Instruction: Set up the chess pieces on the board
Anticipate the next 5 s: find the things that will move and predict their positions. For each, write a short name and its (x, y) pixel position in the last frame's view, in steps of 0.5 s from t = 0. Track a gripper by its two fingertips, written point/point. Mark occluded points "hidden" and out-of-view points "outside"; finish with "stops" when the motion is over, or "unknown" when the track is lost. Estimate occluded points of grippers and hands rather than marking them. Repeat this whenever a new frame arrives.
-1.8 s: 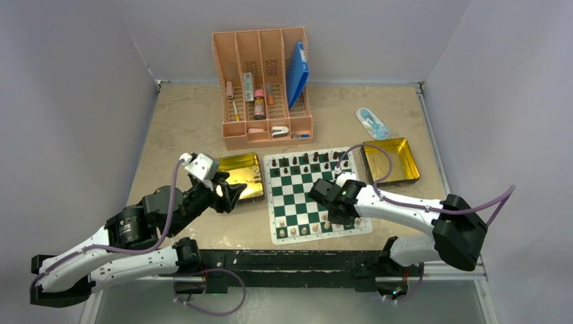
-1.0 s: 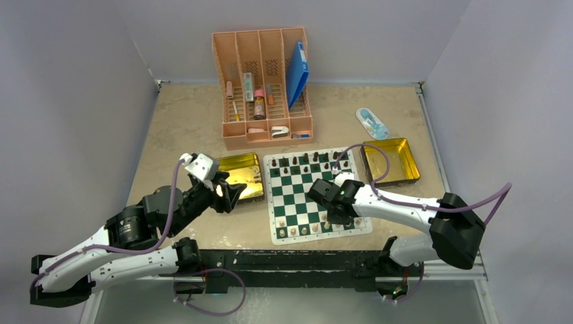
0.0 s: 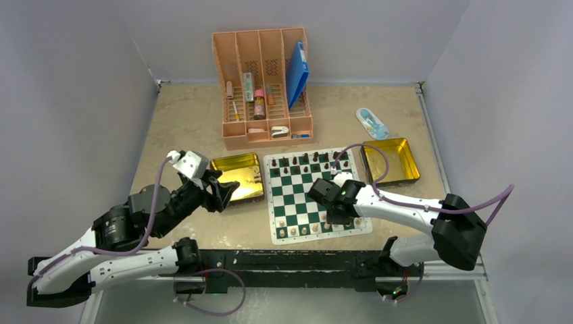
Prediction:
robot's left gripper: (224, 171)/(239, 181) (231, 173)/(247, 183) (239, 176)/(251, 181) (246, 169)/(258, 168) (242, 170)/(250, 162) (244, 177)/(246, 171) (249, 174)/(250, 169) (251, 177)/(253, 171) (252, 179)/(254, 174) stops
robot's right gripper: (335, 220)/(340, 220) (334, 215)/(340, 216) (319, 186)/(327, 187) (317, 180)/(326, 179) (323, 179)/(332, 178) (323, 179)/(331, 178) stops

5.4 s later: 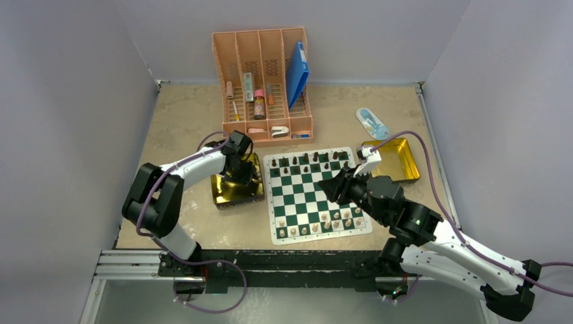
light wooden pawn: (255, 180) (255, 180) (255, 180) (254, 182) (252, 183) hidden hidden hidden (268, 151) (278, 157) hidden
robot's left gripper: (254, 184)/(256, 180) (255, 186)/(256, 180) (254, 184)/(254, 181) (246, 186)/(247, 181) (246, 189)/(248, 181) (250, 190)/(252, 180) (247, 183)/(248, 180) (242, 169)/(243, 166) (262, 150)/(264, 149) (275, 155)/(276, 154) (280, 159)/(281, 159)
robot's right gripper: (320, 181)/(327, 179) (320, 181)/(327, 180) (321, 181)/(327, 179) (321, 181)/(327, 179) (321, 181)/(327, 180) (320, 182)/(327, 180) (320, 182)/(326, 180) (312, 184)/(320, 183) (284, 179)/(293, 175) (277, 170)/(285, 166) (277, 163)/(281, 161)

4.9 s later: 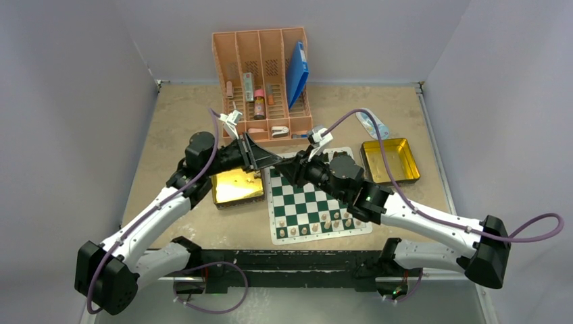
robot's left gripper: (280, 159)/(281, 159) (278, 161)/(281, 162) (275, 161)/(280, 162) (275, 164)/(279, 166) (279, 168)/(280, 168) (274, 164)/(275, 165) (268, 162)/(269, 163) (285, 178)/(286, 179) (302, 196)/(304, 197) (308, 208)/(310, 209) (316, 211)/(318, 212)
robot's right gripper: (277, 163)/(281, 161) (283, 172)/(285, 169) (279, 179)/(280, 176) (276, 172)/(278, 169) (276, 172)/(278, 168) (286, 186)/(295, 170) (299, 180)/(322, 171) (331, 152)/(357, 154) (344, 147)/(369, 151) (360, 140)/(384, 146) (365, 142)/(389, 147)

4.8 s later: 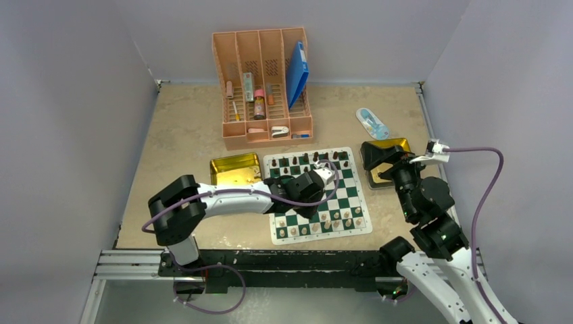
robot's left gripper: (313, 211)/(315, 212) (316, 212)/(318, 214) (315, 215)/(316, 216) (315, 215)/(317, 217) (314, 214)/(317, 216) (313, 215)/(317, 217) (312, 216)/(315, 218) (312, 217)/(315, 219) (312, 216)/(316, 219) (311, 212)/(317, 215) (287, 174)/(296, 175)
robot's right gripper: (366, 142)/(389, 147) (365, 144)/(390, 149) (367, 144)/(392, 149) (366, 143)/(391, 148) (367, 143)/(392, 148) (368, 144)/(393, 148) (367, 144)/(392, 147) (366, 144)/(392, 147) (366, 144)/(391, 147) (358, 150)/(383, 150) (345, 153)/(367, 150)

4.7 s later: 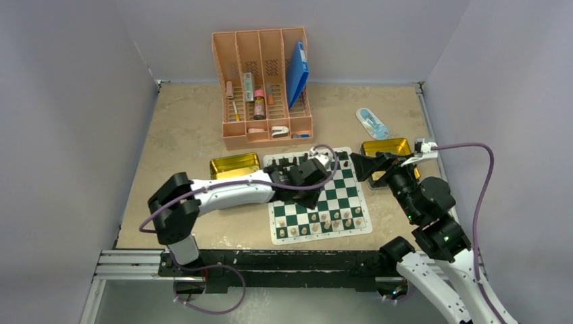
robot's left gripper: (307, 199)/(315, 203) (263, 169)/(278, 165) (237, 178)/(241, 169) (248, 179)/(249, 172) (252, 180)/(253, 170) (253, 182)/(254, 173) (254, 180)/(254, 173) (254, 183)/(255, 177) (253, 182)/(253, 180) (242, 172)/(243, 169) (256, 160)/(258, 159)
robot's right gripper: (352, 152)/(375, 151) (342, 152)/(363, 148) (338, 155)/(357, 150) (336, 156)/(356, 151) (334, 155)/(354, 150) (334, 155)/(354, 150) (332, 155)/(353, 150) (332, 155)/(353, 150) (333, 156)/(354, 150) (322, 162)/(338, 158) (290, 181)/(301, 174)

